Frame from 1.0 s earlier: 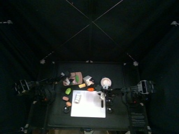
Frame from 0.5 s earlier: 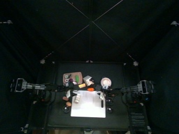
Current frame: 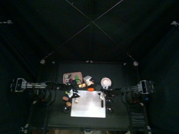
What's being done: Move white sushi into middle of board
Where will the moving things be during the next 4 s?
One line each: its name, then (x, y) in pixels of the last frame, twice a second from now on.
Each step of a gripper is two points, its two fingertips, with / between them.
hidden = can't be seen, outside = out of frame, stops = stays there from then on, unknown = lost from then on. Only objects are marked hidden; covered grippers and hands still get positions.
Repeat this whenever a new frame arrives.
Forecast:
white sushi: (78, 98) (78, 98) (78, 98) (78, 98) (78, 98) (80, 98) (85, 99) (89, 102) (89, 102)
robot's left gripper: (78, 91)/(80, 96) (77, 86)/(79, 91) (75, 90)/(79, 94) (76, 94)/(81, 97) (78, 95)/(83, 99) (78, 95)/(83, 98) (83, 98)/(88, 100) (89, 101)/(93, 102) (88, 100)/(93, 101)
robot's right gripper: (97, 95)/(99, 91) (97, 96)/(99, 91) (97, 96)/(99, 91) (97, 96)/(99, 91) (97, 96)/(99, 91) (99, 96)/(101, 91) (102, 96)/(103, 92) stops

